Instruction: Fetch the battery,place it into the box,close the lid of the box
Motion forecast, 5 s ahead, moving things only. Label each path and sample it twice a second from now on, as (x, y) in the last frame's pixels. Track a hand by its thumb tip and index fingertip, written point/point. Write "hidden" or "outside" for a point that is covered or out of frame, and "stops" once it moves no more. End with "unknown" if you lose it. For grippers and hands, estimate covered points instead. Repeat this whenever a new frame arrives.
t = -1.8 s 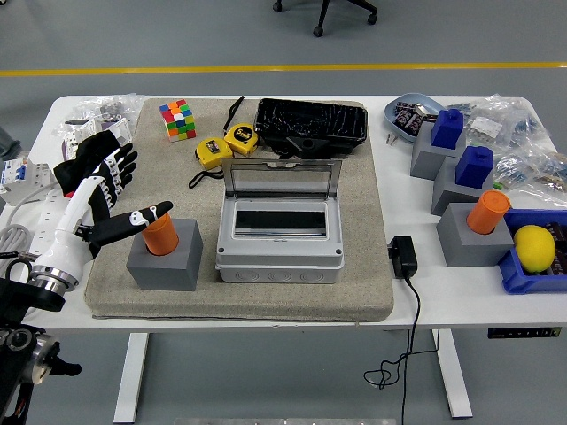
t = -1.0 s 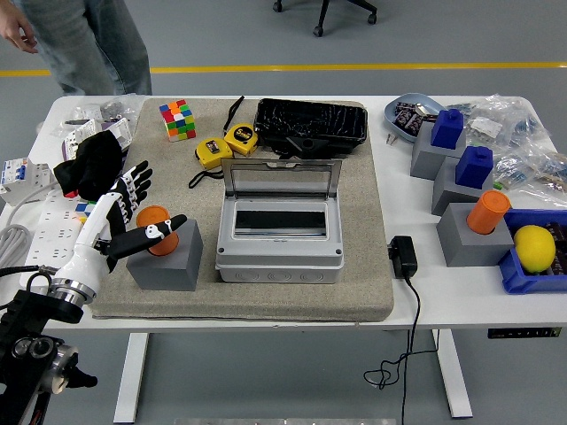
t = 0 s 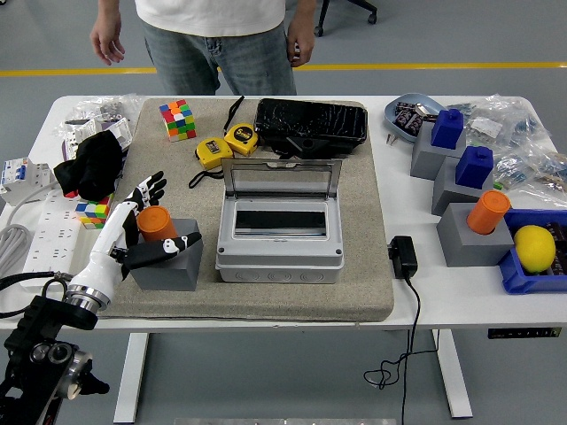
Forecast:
orange cylindrical battery: (159, 231) (159, 231) (159, 231) (159, 231) (156, 233) (151, 235) (147, 237) (145, 238) (148, 210) (237, 205) (275, 221)
white and black robot hand: (200, 236)/(162, 174) (199, 233)/(167, 177) (197, 231)/(170, 185) (198, 231)/(176, 199) (199, 230)/(177, 211) (198, 229)/(174, 217) (195, 226)/(168, 221) (193, 222)/(164, 221) (200, 197)/(166, 186) (303, 221)/(265, 174) (333, 244)/(306, 192)
human hand on the left: (124, 51)/(121, 59) (189, 49)/(190, 56) (190, 56)/(189, 66) (190, 57)/(189, 68) (189, 56)/(189, 68) (188, 57)/(187, 68) (188, 57)/(187, 68) (188, 57)/(188, 68) (189, 57)/(188, 68) (189, 50)/(189, 62) (193, 46)/(192, 55)
human hand on the right: (291, 60)/(293, 66) (327, 80)/(330, 86) (326, 82)/(329, 89) (322, 84)/(326, 91) (319, 86)/(322, 93) (317, 85)/(319, 92) (316, 85)/(319, 92) (316, 85)/(319, 92) (316, 85)/(319, 92) (268, 55)/(267, 67) (268, 124)/(269, 150)

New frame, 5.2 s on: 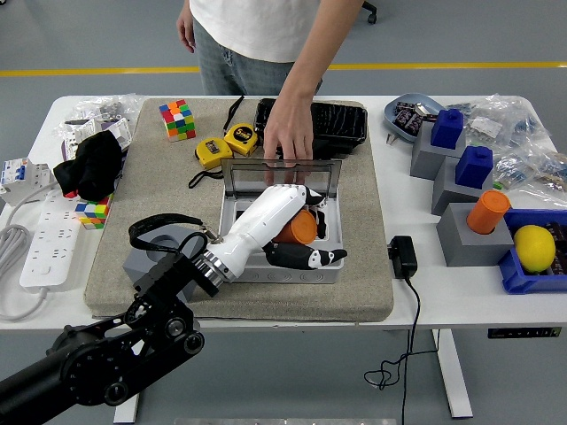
orange cylindrical battery: (291, 228) (286, 201) (288, 209) (292, 221) (299, 229) stops
translucent box lid: (281, 178) (281, 175) (281, 175) (281, 175) (281, 175) (281, 175) (281, 175) (281, 175) (281, 185) (281, 215) (281, 215)
white and black robot hand: (346, 253)/(322, 199) (337, 220)/(313, 174) (342, 229)/(318, 184) (351, 252)/(336, 195) (349, 208)/(352, 168) (320, 125)/(324, 100) (306, 152)/(289, 107) (308, 197)/(291, 141) (322, 217)/(292, 166) (322, 261)/(301, 212) (309, 213)/(294, 180)
human hand on the left: (195, 44)/(193, 52) (196, 47)/(193, 56) (194, 53)/(190, 60) (194, 53)/(190, 60) (194, 53)/(190, 60) (194, 53)/(190, 60) (194, 53)/(190, 60) (194, 53)/(190, 60) (194, 53)/(190, 60) (190, 50)/(188, 57) (165, 34)/(163, 40)
human hand on the right: (268, 152)/(269, 183) (271, 154)/(270, 182) (270, 154)/(269, 183) (270, 154)/(269, 183) (270, 154)/(269, 184) (270, 154)/(269, 184) (270, 154)/(269, 184) (270, 154)/(269, 184) (270, 152)/(270, 179) (268, 151)/(268, 174) (223, 98)/(223, 116)

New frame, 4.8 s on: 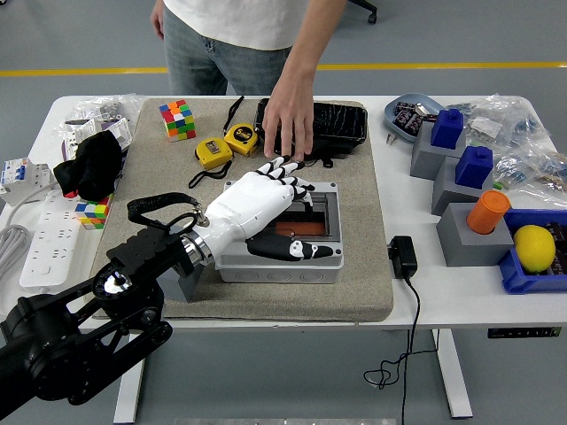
white and black robot hand: (332, 251)/(311, 202) (275, 154)/(268, 147) (73, 85)/(70, 78) (41, 108)/(31, 100) (36, 116)/(32, 111) (39, 116)/(35, 111) (35, 112)/(31, 112) (39, 113)/(34, 114) (42, 114)/(36, 115) (41, 113)/(35, 115) (32, 112)/(35, 108)
human hand on the right: (265, 133)/(268, 157) (161, 47)/(156, 56) outside outside outside outside outside outside outside outside outside

